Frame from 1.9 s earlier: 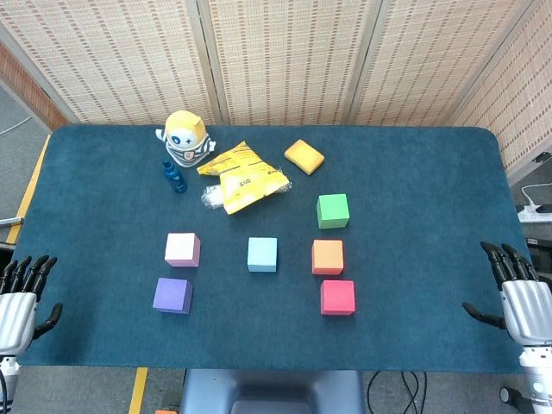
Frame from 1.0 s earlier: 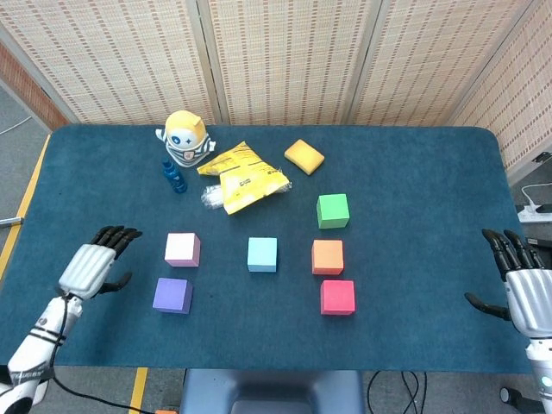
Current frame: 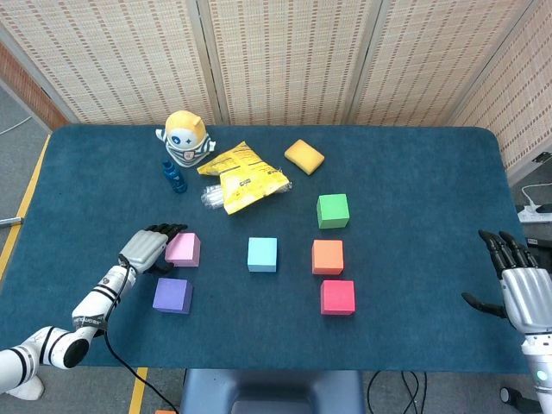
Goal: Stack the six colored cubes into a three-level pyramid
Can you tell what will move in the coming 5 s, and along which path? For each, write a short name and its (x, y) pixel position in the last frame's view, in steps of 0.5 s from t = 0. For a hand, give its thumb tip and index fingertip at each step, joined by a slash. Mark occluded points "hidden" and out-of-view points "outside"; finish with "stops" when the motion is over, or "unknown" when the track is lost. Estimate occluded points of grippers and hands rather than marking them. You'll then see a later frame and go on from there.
pink cube: (182, 249) (207, 252) (225, 253) (232, 254) stops
left robot hand: (172, 265)/(187, 227) (200, 265)/(213, 232) (219, 265)/(232, 234) (227, 265)/(239, 235) (229, 265)/(242, 235) (230, 265)/(243, 235) (230, 266)/(243, 235) (231, 266)/(244, 236) (231, 267)/(244, 236) (226, 272)/(243, 236) (195, 260)/(210, 219)
right robot hand: (462, 294)/(480, 230) (466, 294)/(484, 231) (472, 295)/(492, 232) (477, 295)/(498, 232) (481, 296)/(503, 233) (483, 296)/(506, 233) (484, 296)/(508, 234) (485, 297)/(510, 234) (485, 296)/(509, 234) (480, 294)/(501, 232) (436, 291)/(439, 230)

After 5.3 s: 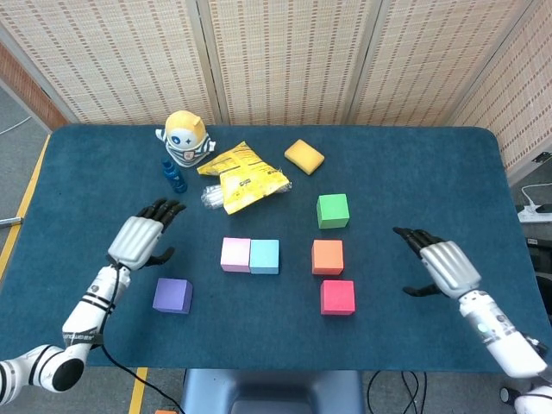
orange cube: (328, 257) (328, 257) (327, 257) (319, 257) (301, 257) (294, 257) (293, 256) (291, 256) stops
left robot hand: (172, 249)/(185, 206) (143, 254)/(155, 213) (140, 259)/(151, 217) (137, 259)/(147, 217) (133, 260)/(143, 217) stops
right robot hand: (404, 289)/(393, 229) (348, 277)/(337, 228) (337, 273)/(329, 233) (328, 271)/(323, 235) (310, 272)/(306, 236) (303, 271)/(298, 236) (303, 270)/(298, 235) (299, 270)/(295, 236) stops

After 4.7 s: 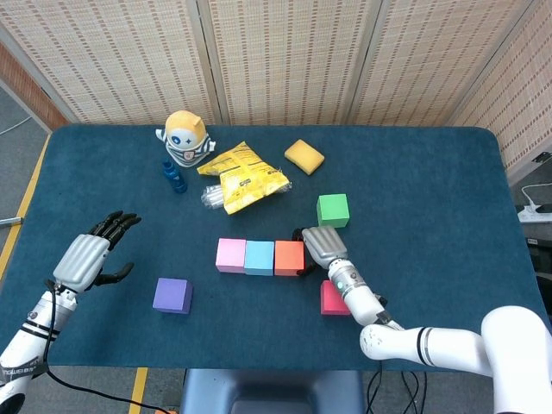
purple cube: (172, 296) (172, 296) (172, 296) (172, 296) (172, 296) (172, 296) (175, 291) (187, 264) (220, 249) (236, 250) (239, 249)
left robot hand: (132, 263)/(141, 218) (131, 263)/(140, 218) (134, 264)/(143, 219) (141, 266)/(152, 222) (138, 287)/(153, 245) (147, 305)/(165, 265) (163, 306)/(181, 268) (177, 280)/(191, 243) (211, 263)/(227, 228) (229, 262)/(246, 229) (231, 261)/(248, 228)
right robot hand: (298, 273)/(293, 237) (295, 273)/(290, 236) (297, 275)/(287, 223) (311, 273)/(300, 216) (380, 271)/(382, 208) (412, 274)/(419, 210) (418, 277)/(424, 213) (423, 275)/(432, 211) (433, 275)/(445, 210) (437, 275)/(451, 210) (439, 275)/(453, 210)

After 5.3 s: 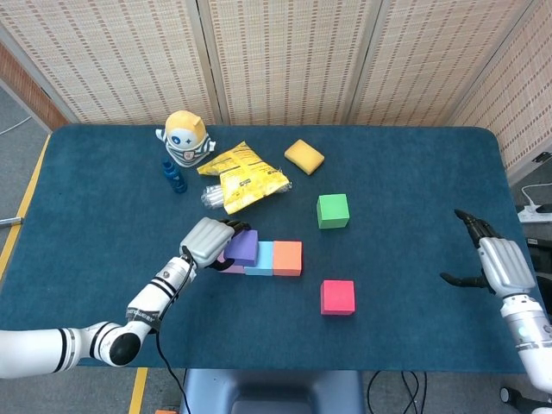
left robot hand: (233, 260)/(250, 227) (236, 260)/(253, 229) (237, 261)/(254, 229) (237, 262)/(255, 230) (237, 263)/(257, 230) (240, 262)/(258, 229) (241, 261)/(258, 229) (240, 262)/(258, 228) (236, 266)/(258, 224) (222, 259)/(239, 213) (162, 252)/(172, 214)
right robot hand: (441, 275)/(455, 210) (444, 273)/(460, 210) (445, 273)/(462, 210) (446, 273)/(462, 210) (446, 273)/(462, 210) (448, 273)/(464, 209) (448, 272)/(465, 209) (448, 272)/(464, 208) (447, 272)/(462, 208) (443, 272)/(457, 206) (415, 279)/(412, 219)

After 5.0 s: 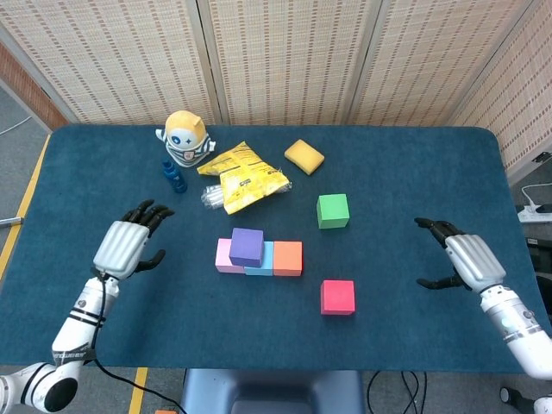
green cube: (333, 211) (333, 211) (333, 211) (333, 211) (329, 216) (325, 224) (318, 237) (294, 244) (286, 246) (283, 248) (280, 250)
left robot hand: (164, 251)/(174, 212) (131, 270)/(139, 236) (121, 274)/(127, 239) (119, 276)/(124, 241) (113, 278)/(118, 242) (108, 282)/(114, 246) (110, 291)/(118, 256) (103, 295)/(107, 259) (100, 298)/(104, 262) stops
right robot hand: (417, 281)/(415, 220) (380, 255)/(372, 206) (358, 229)/(350, 177) (347, 228)/(336, 183) (336, 232)/(331, 192) (328, 239)/(328, 202) (320, 254)/(321, 213) (297, 262)/(297, 222) (288, 263)/(288, 224) (285, 265)/(284, 225) (283, 266)/(281, 226)

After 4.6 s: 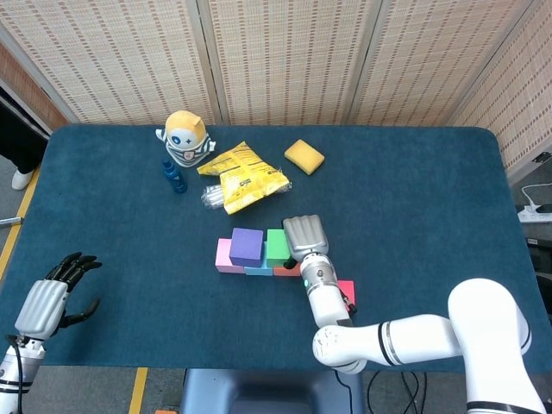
right robot hand: (285, 265)/(283, 225) (282, 267)/(280, 226) (280, 267)/(279, 227) (280, 267)/(278, 226) (279, 267)/(278, 226) (281, 269)/(277, 220) (283, 270)/(275, 214) (316, 271)/(310, 210) (339, 291)/(329, 232) (350, 318)/(336, 265) (346, 315)/(337, 273)

